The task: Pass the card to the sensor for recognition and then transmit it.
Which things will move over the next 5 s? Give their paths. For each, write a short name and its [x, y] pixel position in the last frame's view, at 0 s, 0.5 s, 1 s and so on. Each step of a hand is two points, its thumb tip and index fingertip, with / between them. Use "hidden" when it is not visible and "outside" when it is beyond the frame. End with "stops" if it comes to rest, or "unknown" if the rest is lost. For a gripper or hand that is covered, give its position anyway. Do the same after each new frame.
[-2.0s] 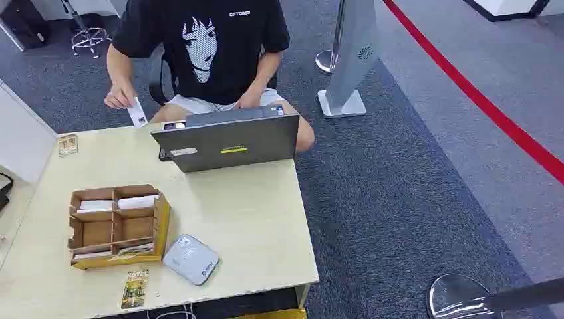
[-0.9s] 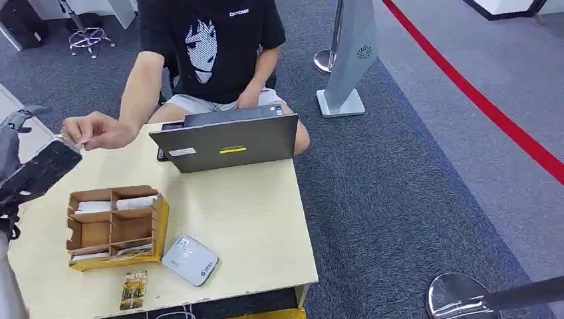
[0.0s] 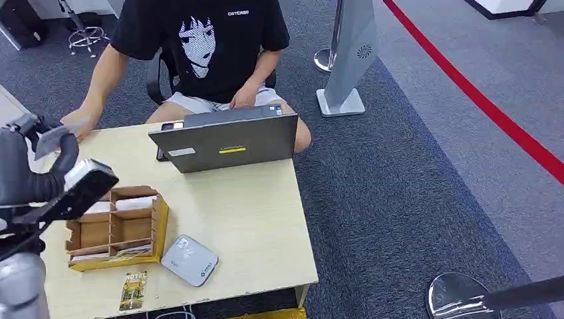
white ID card: [53, 141] [129, 229] [147, 242] [174, 236] [201, 239] [198, 255] [189, 251] [181, 247] [191, 246] [220, 243] [195, 215]
yellow hotel key card: hidden [50, 137] [71, 211] [83, 258] [85, 259] [81, 260] stops
white card reader: [190, 260] [190, 260] [190, 260] [190, 260] [190, 260] [190, 260] [190, 260] [190, 260] [190, 260] [186, 265] [178, 279]
left robot hand: [68, 138]/[58, 127] [133, 231]/[128, 219] [151, 243]/[145, 231] [178, 237]/[174, 225] [204, 241]/[202, 228] [199, 256]/[197, 243] [191, 252]/[189, 239] [183, 248]/[181, 235] [194, 248]/[192, 234] [222, 245]/[222, 231] [200, 217]/[197, 205]
right robot hand: outside outside outside outside [358, 311]/[367, 318] [357, 311]/[364, 316] [343, 313]/[344, 308] [329, 315]/[324, 299] [247, 318]/[218, 313] outside [405, 280]/[407, 245]
human hand on the left: [77, 138]/[62, 137] [53, 135]/[41, 134] [62, 198]/[58, 210] [75, 250]/[64, 265] [74, 250]/[58, 268] [89, 248]/[71, 257] [104, 201]/[92, 209] [119, 155]/[113, 160] [124, 144]/[121, 151] stops
human hand on the right: [232, 106]/[237, 111] [235, 107]/[240, 111] [239, 107]/[244, 112] [244, 107]/[248, 112] [244, 106]/[248, 112] [240, 97]/[243, 102] [219, 53]/[218, 56] [197, 10]/[193, 9] [183, 0]/[177, 0] [170, 0]/[164, 1] [177, 7]/[169, 9]

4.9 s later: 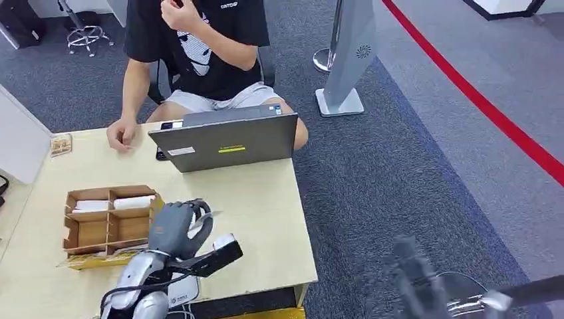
white ID card: [204, 219] [159, 198] [114, 177] [69, 155] [67, 93] [68, 78] [58, 131] [56, 150] [56, 144] [64, 142] [83, 147]
left robot hand: [209, 221]/[206, 209] [163, 201]/[159, 189] [118, 180]/[111, 168] [72, 159]/[63, 148] [70, 108]/[56, 86] [89, 134]/[45, 76] [116, 211]/[66, 147] [124, 279]/[102, 214] [112, 300]/[119, 241] [110, 304]/[129, 250] [121, 283]/[129, 231]
right robot hand: [400, 278]/[403, 241] [422, 289]/[423, 258] [445, 301]/[444, 275] [467, 313]/[464, 292] [455, 311]/[438, 288] [458, 314]/[441, 294] [459, 316]/[446, 299] [461, 313]/[446, 296] [460, 316]/[447, 302] stops
human hand on the left: [126, 143]/[124, 150] [104, 143]/[100, 160] [82, 144]/[75, 170] [60, 145]/[50, 181] [65, 85]/[57, 99] [66, 72]/[53, 85] [61, 124]/[54, 131] [62, 141]/[54, 144] [62, 134]/[53, 137] [70, 131]/[61, 135] [89, 136]/[82, 139]
human hand on the right: [172, 1]/[164, 3] [197, 30]/[189, 33] [221, 58]/[215, 64] [246, 87]/[241, 94] [243, 87]/[238, 92] [244, 84]/[240, 88] [244, 86]/[239, 90] [243, 87]/[238, 91] [243, 88]/[239, 92] [244, 89]/[240, 94] [247, 92]/[244, 97]

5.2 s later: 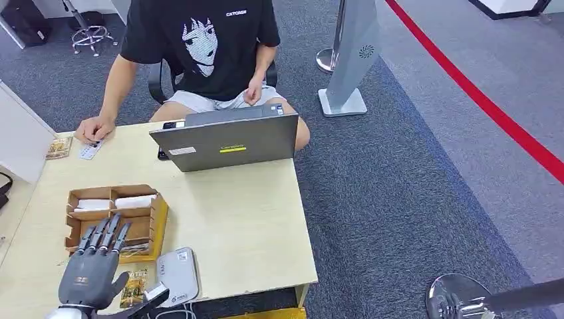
yellow hotel key card: [77, 262] [77, 262] [92, 256] [95, 217] [47, 153] [30, 117] [37, 116] [46, 129] [55, 143] [59, 148] [59, 148]
left robot hand: [126, 275]/[129, 224] [124, 273]/[125, 232] [114, 262]/[111, 242] [89, 223]/[86, 211] [44, 161]/[40, 147] [32, 135]/[19, 114] outside outside outside outside outside
right robot hand: [458, 317]/[445, 304] [460, 317]/[449, 307] [460, 317]/[450, 305] [460, 314]/[452, 297] [450, 310]/[441, 287] [442, 306]/[431, 281] outside outside outside outside outside
human hand on the left: [97, 137]/[90, 141] [96, 137]/[91, 142] [96, 137]/[91, 142] [90, 135]/[84, 138] [50, 127]/[48, 136] [24, 109]/[25, 125] [29, 111]/[28, 125] [42, 130]/[37, 139] [54, 148]/[47, 153] [64, 149]/[53, 157] [69, 143]/[58, 155]

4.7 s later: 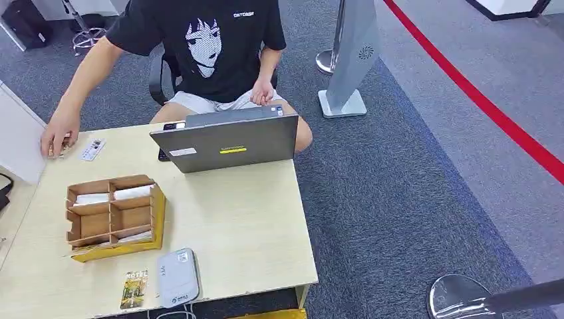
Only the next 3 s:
human hand on the left: [68, 145]/[55, 155] [70, 143]/[60, 155] [70, 145]/[64, 157] [70, 147]/[62, 161] [121, 120]/[113, 132] [171, 94]/[165, 102] [221, 67]/[217, 72]
human hand on the right: [257, 95]/[253, 100] [257, 95]/[252, 100] [257, 96]/[252, 101] [256, 95]/[249, 100] [254, 85]/[248, 91] [251, 74]/[246, 81] [249, 63]/[244, 71]

